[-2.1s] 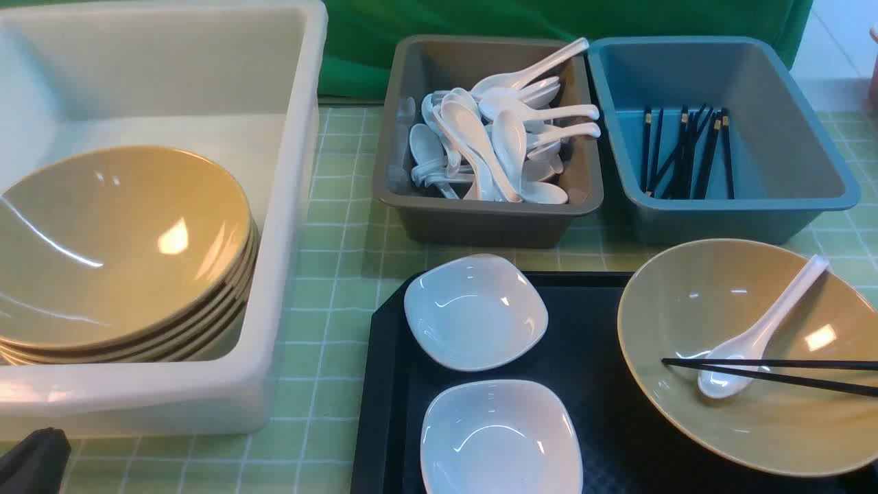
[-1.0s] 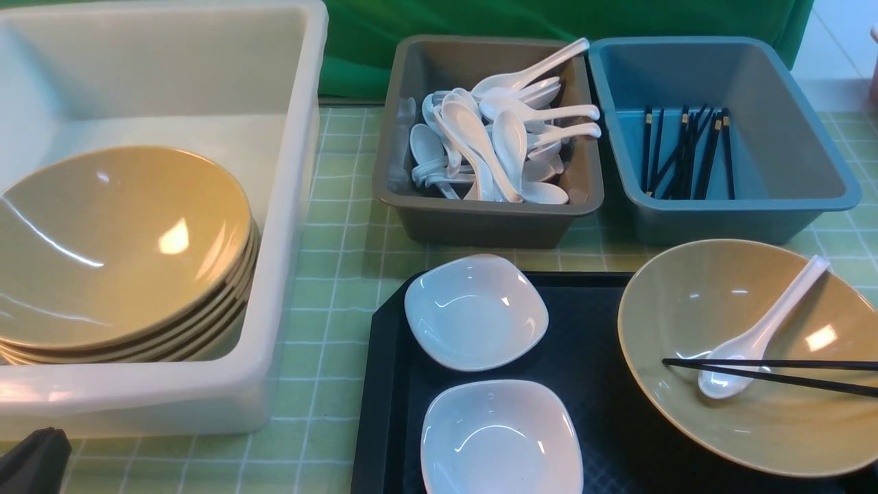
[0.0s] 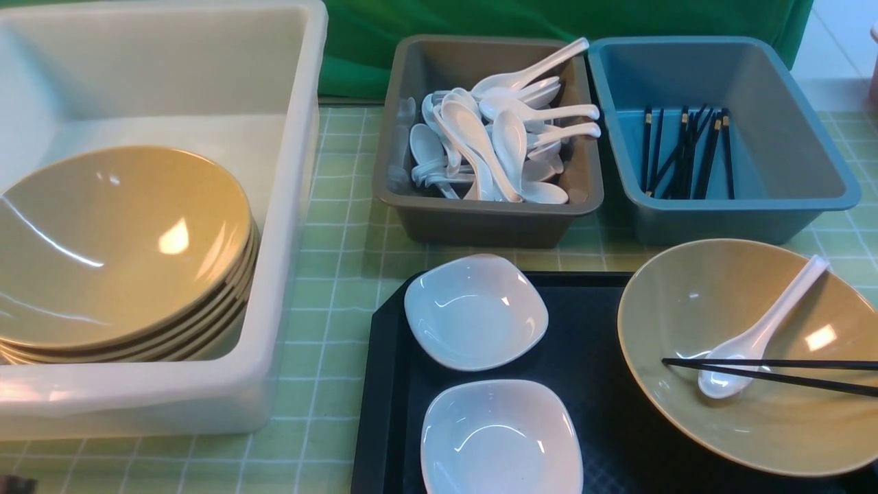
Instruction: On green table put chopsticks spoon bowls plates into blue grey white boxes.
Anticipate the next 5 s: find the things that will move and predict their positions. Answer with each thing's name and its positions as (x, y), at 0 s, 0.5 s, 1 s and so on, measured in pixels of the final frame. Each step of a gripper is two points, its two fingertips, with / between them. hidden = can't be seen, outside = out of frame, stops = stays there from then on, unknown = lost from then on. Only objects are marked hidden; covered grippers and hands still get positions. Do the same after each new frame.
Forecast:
black chopstick: (785, 364) (785, 364) (785, 364) (785, 364) (785, 364) (785, 364) (785, 364) (783, 364) (774, 347) (776, 356) (785, 375)
black chopstick: (785, 379) (785, 379) (785, 379) (785, 379) (785, 379) (785, 379) (785, 379) (786, 373) (778, 369) (780, 396) (781, 395)
robot's left gripper: outside outside outside (90, 249)/(90, 249) (327, 399)/(327, 399) (338, 387)/(338, 387) (338, 391)/(338, 391) (339, 390)/(339, 390) (336, 366)/(336, 366) stops
robot's right gripper: outside outside outside outside (799, 349)/(817, 317) (795, 380)/(811, 335) (810, 384)/(819, 349) (812, 373)/(815, 362) (798, 348)/(800, 342) (790, 359)/(794, 353) (765, 380)/(785, 360)

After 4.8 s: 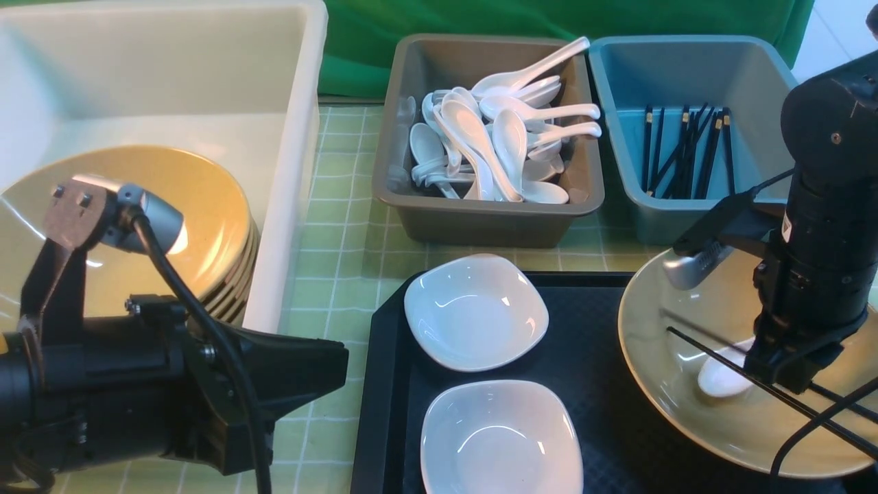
black chopstick: (779, 369) (790, 381) (789, 383) (788, 383) (771, 315) (744, 203) (718, 91) (690, 130) (672, 153) stops
black chopstick: (781, 395) (783, 395) (785, 392) (786, 388) (771, 319) (746, 205) (722, 91) (696, 130) (688, 153) stops
robot's left gripper: (336, 367)/(336, 367) (337, 371)/(337, 371) (338, 372)/(338, 372) (338, 372)/(338, 372) (337, 371)/(337, 371) (329, 287)/(329, 287) (336, 196)/(336, 196) (354, 214)/(354, 214) (365, 234)/(365, 234) (377, 261)/(377, 261) (391, 299)/(391, 299)
robot's right gripper: (781, 365)/(791, 355) (761, 383)/(791, 354) (789, 390)/(818, 361) (794, 386)/(802, 378) (799, 353)/(808, 345) (776, 147)/(788, 144) (723, 60)/(734, 61) (690, 128)/(703, 135) (718, 96)/(749, 89) (803, 300)/(792, 266) (782, 325)/(763, 290)

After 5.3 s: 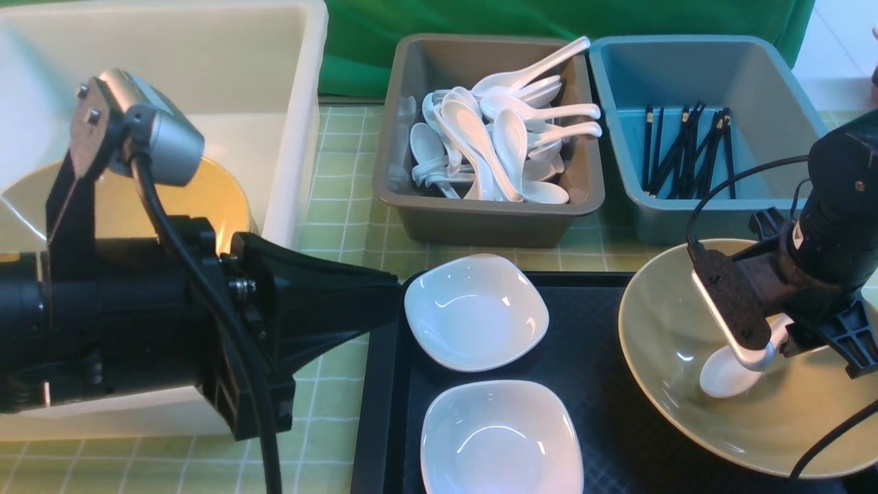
white soup spoon: (766, 343) (766, 347) (756, 328) (712, 275) (556, 116) (516, 97) (512, 143) (512, 143) (512, 143) hidden hidden
robot's left gripper: (391, 300)/(391, 300) (393, 308)/(393, 308) (394, 310)/(394, 310) (393, 308)/(393, 308) (346, 203)/(346, 203) (351, 209)/(351, 209) (379, 272)/(379, 272) (389, 464)/(389, 464) (481, 309)/(482, 309) (602, 321)/(642, 331) (629, 339)/(651, 345)
robot's right gripper: (783, 333)/(764, 300) (786, 337)/(777, 322) (782, 340)/(774, 324) (756, 277)/(751, 261) (551, 99)/(561, 90) (530, 91)/(543, 86) (580, 46)/(602, 22) (741, 159)/(747, 152) (858, 288)/(860, 286) (866, 332)/(869, 330) (868, 344)/(871, 340)

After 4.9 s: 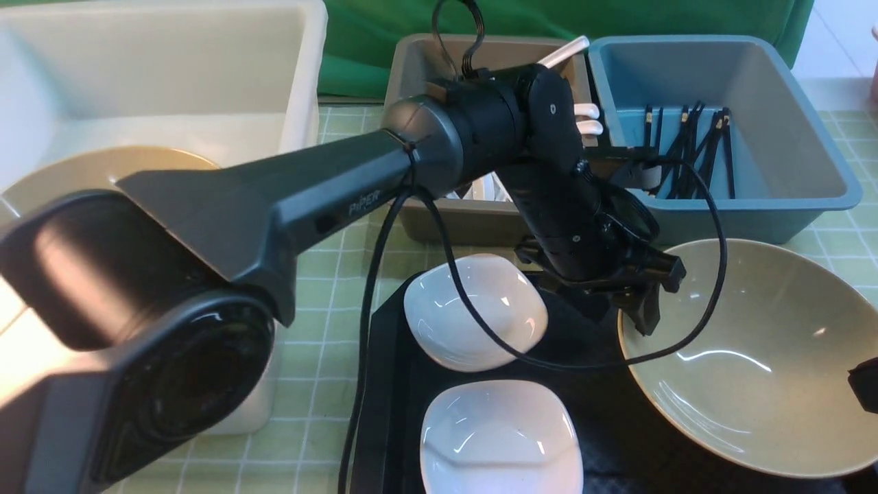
large tan bowl: (761, 357) (645, 331) (427, 275) (209, 218) (102, 222) (99, 237) stops
small white square dish: (476, 313) (476, 313) (476, 313) (476, 313) (476, 313) (476, 313) (476, 313) (476, 313) (477, 312) (504, 309) (632, 321)
robot's left gripper: (616, 320)/(657, 331) (624, 292)/(626, 293) (333, 20)/(335, 20) outside outside outside (193, 168)/(255, 184) (337, 315)/(376, 355) (339, 330)/(378, 370) (340, 329)/(379, 367) (343, 315)/(384, 352)
robot's right gripper: (868, 343)/(871, 341) (837, 326)/(841, 321) (764, 167)/(767, 161) (619, 223)/(621, 215) (572, 245)/(575, 234) (573, 245)/(577, 233) (581, 279)/(606, 271) (562, 289)/(589, 299) (530, 303)/(550, 313) (561, 280)/(565, 282) (710, 299)/(713, 300)

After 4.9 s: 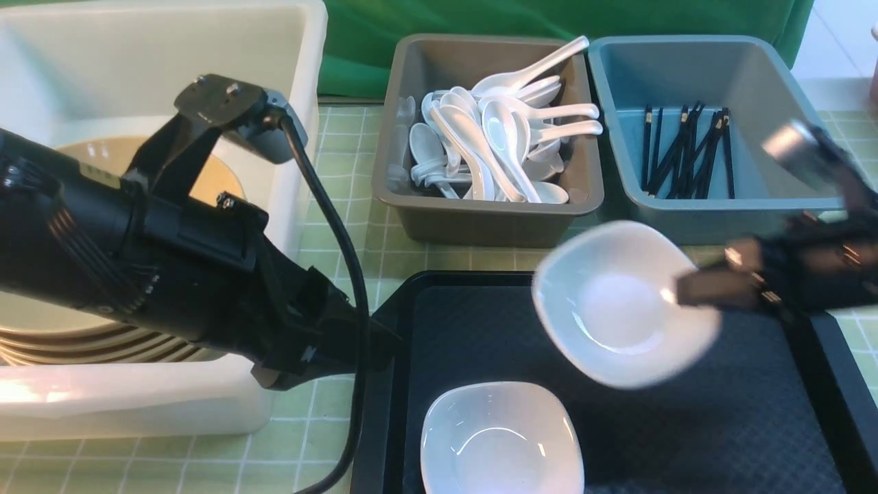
small white square dish: (626, 305) (666, 405) (671, 410) stops
small white square dish: (501, 447) (501, 447) (501, 447) (501, 447) (501, 447) (497, 431) (478, 348) hidden hidden hidden hidden
robot's left gripper: (342, 316)/(382, 353) (347, 285)/(391, 318) (366, 256)/(411, 281) (366, 245)/(412, 263) (489, 314)/(518, 353) (487, 387)/(488, 432) (480, 384)/(480, 385) (228, 88)/(230, 89) outside outside outside
robot's right gripper: (695, 286)/(698, 288) (741, 395)/(746, 396) (734, 391)/(769, 400) (749, 332)/(798, 322) (731, 448)/(754, 389) (736, 450)/(760, 390) (729, 429)/(756, 371) (705, 369)/(741, 318) (690, 330)/(731, 285) (689, 338)/(729, 292) (688, 325)/(729, 279)

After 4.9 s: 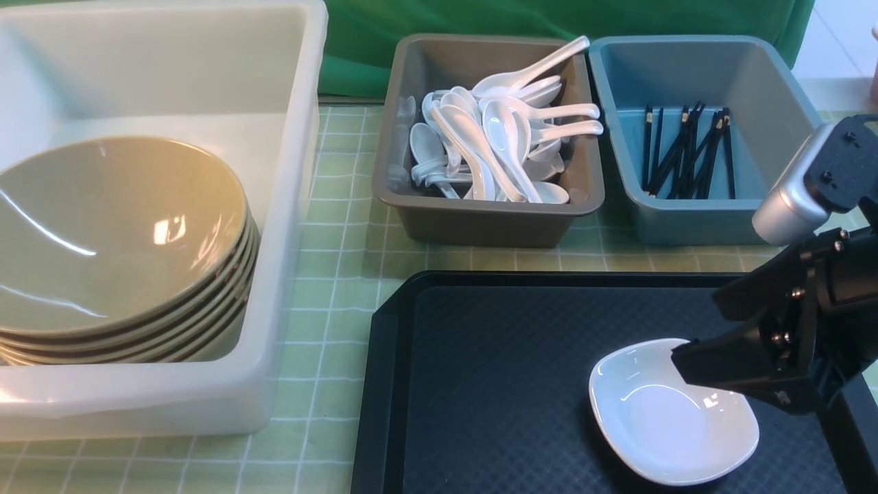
small white square dish: (672, 412) (672, 412) (672, 412) (672, 412) (623, 340) (540, 222) (458, 103) hidden hidden hidden hidden
robot's left gripper: outside outside outside (376, 190)/(421, 205) (558, 363)/(609, 373) (611, 387)/(616, 388) (476, 119)/(478, 119) outside outside outside outside
robot's right gripper: (688, 328)/(729, 282) (688, 324)/(729, 277) (687, 324)/(729, 278) (729, 382)/(773, 344) outside outside (812, 315)/(816, 310) (630, 243)/(633, 236) (491, 277)/(495, 266) (462, 205)/(469, 196) (459, 222)/(467, 211)

